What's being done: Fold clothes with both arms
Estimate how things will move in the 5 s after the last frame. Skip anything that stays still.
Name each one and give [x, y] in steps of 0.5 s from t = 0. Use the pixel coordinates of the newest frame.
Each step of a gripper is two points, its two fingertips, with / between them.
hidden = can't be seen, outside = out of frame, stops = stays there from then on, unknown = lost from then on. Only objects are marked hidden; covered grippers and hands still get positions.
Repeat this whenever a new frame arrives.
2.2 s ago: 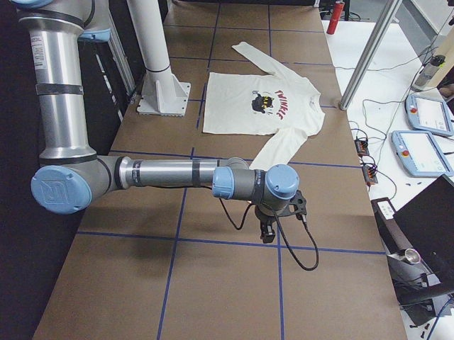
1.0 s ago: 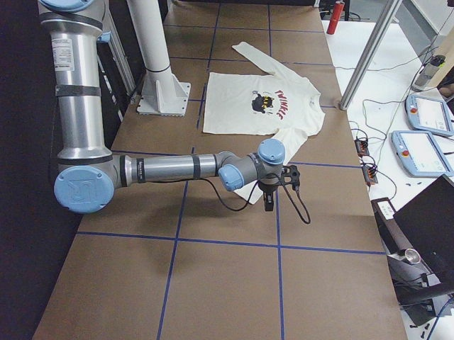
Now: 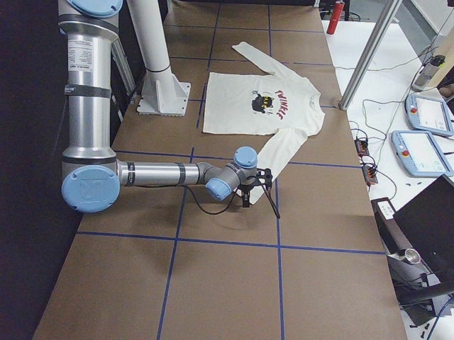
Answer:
cream long-sleeved printed shirt: [265, 110] [265, 110] [265, 110] [265, 110] [265, 109] [265, 107] [264, 104] [263, 101] stops
robot's right gripper: [245, 186]/[246, 204] [244, 188]/[244, 205] [244, 187]/[245, 200] [246, 192]/[246, 192] [254, 176]/[254, 177] [280, 131]/[280, 131] [302, 82]/[302, 82] [288, 74]/[288, 75] [282, 64]/[282, 64] [277, 53]/[279, 62] [279, 54]/[280, 67]

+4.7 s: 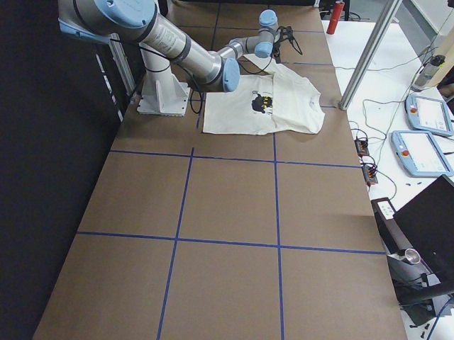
robot's left gripper: outside [271, 5]/[270, 11] [259, 23]/[263, 28] [249, 35]/[254, 40] [242, 39]/[247, 44] [238, 41]/[242, 47] [237, 42]/[241, 47] [238, 43]/[240, 46] [239, 45]/[239, 46] [239, 47]/[240, 47] [255, 48]/[255, 48]
robot's right gripper: [277, 51]/[279, 63] [282, 60]/[282, 72] [287, 84]/[288, 97] [288, 106]/[290, 121] [289, 108]/[290, 123] [289, 108]/[290, 123] [289, 107]/[290, 122] [289, 107]/[290, 122] [289, 107]/[291, 122] [288, 109]/[290, 125] [282, 119]/[283, 134]

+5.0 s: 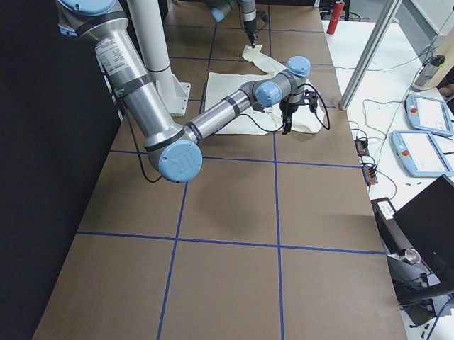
robot's left gripper: [253, 48]/[253, 48] [276, 43]/[276, 44] [295, 44]/[295, 44] [296, 75]/[296, 75] [297, 99]/[297, 99] [288, 100]/[295, 103] [278, 83]/[282, 88] [269, 50]/[269, 57] [268, 36]/[267, 43] stops
robot's right gripper: [283, 118]/[284, 133] [274, 131]/[274, 148] [271, 136]/[271, 153] [271, 136]/[271, 152] [272, 135]/[272, 152] [272, 133]/[272, 150] [262, 125]/[261, 141] [235, 115]/[232, 128] [212, 122]/[206, 135] [207, 124]/[201, 136] [208, 127]/[204, 137]

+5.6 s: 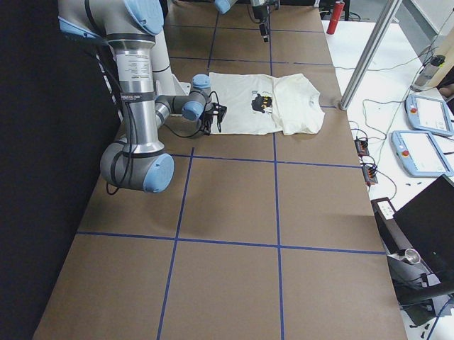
robot's left gripper: [268, 35]/[267, 42] [268, 36]/[267, 42] [268, 36]/[267, 43] [268, 36]/[267, 43] [268, 36]/[267, 42] [258, 43]/[259, 50] [233, 58]/[236, 64] [216, 65]/[221, 71] [209, 68]/[214, 75] stops
robot's right gripper: [209, 132]/[207, 135] [209, 131]/[207, 134] [209, 131]/[207, 134] [207, 130]/[206, 133] [206, 131]/[206, 131] [209, 124]/[209, 124] [217, 113]/[217, 113] [221, 106]/[221, 106] stops

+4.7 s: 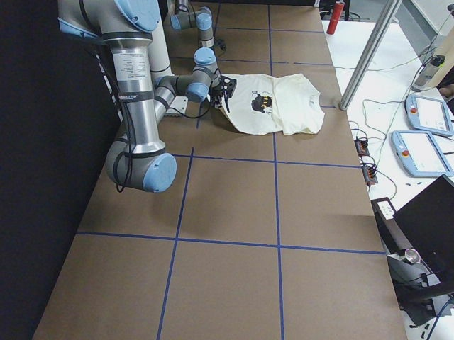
cream long-sleeved printed shirt: [267, 103] [267, 103] [267, 103] [266, 103] [266, 103] [266, 102] [265, 101] [264, 100] [259, 100] [255, 100] [253, 100]
robot's left gripper: [209, 69]/[213, 76] [210, 70]/[214, 76] [211, 70]/[215, 76] [211, 71]/[214, 77] [212, 74]/[213, 76] [213, 74]/[213, 74] [212, 69]/[212, 69] [209, 61]/[209, 62] [200, 52]/[200, 52] [196, 50]/[196, 50] [209, 47]/[209, 47]
robot's right gripper: [220, 106]/[220, 107] [220, 106]/[220, 107] [220, 107]/[220, 107] [220, 106]/[220, 107] [220, 106]/[220, 107] [220, 107]/[220, 107] [218, 108]/[218, 108] [206, 108]/[206, 108] [190, 106]/[190, 106] [191, 100]/[191, 100] [211, 99]/[211, 99]

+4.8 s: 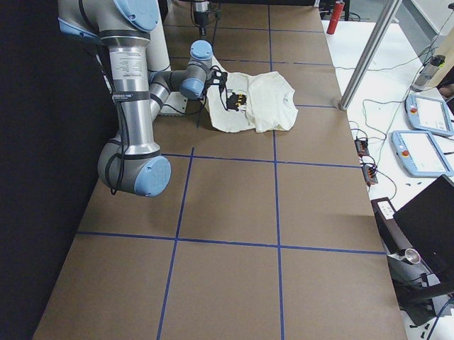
cream long-sleeved printed shirt: [252, 100] [255, 100] [258, 100] [261, 100] [264, 100] stops
robot's left gripper: [204, 48]/[204, 48] [219, 49]/[219, 49] [236, 48]/[236, 48] [252, 49]/[252, 49] [266, 52]/[266, 52] [276, 59]/[276, 60] [278, 63]/[279, 63] [279, 60]/[282, 65] [277, 56]/[282, 62] [275, 51]/[279, 57] [274, 51]/[279, 56]
robot's right gripper: [204, 97]/[203, 98] [224, 103]/[224, 104] [240, 105]/[240, 105] [260, 107]/[260, 108] [277, 114]/[277, 115] [286, 114]/[286, 115] [290, 119]/[290, 119] [291, 115]/[289, 122] [280, 110]/[276, 124] [252, 117]/[248, 130] [244, 118]/[240, 131]

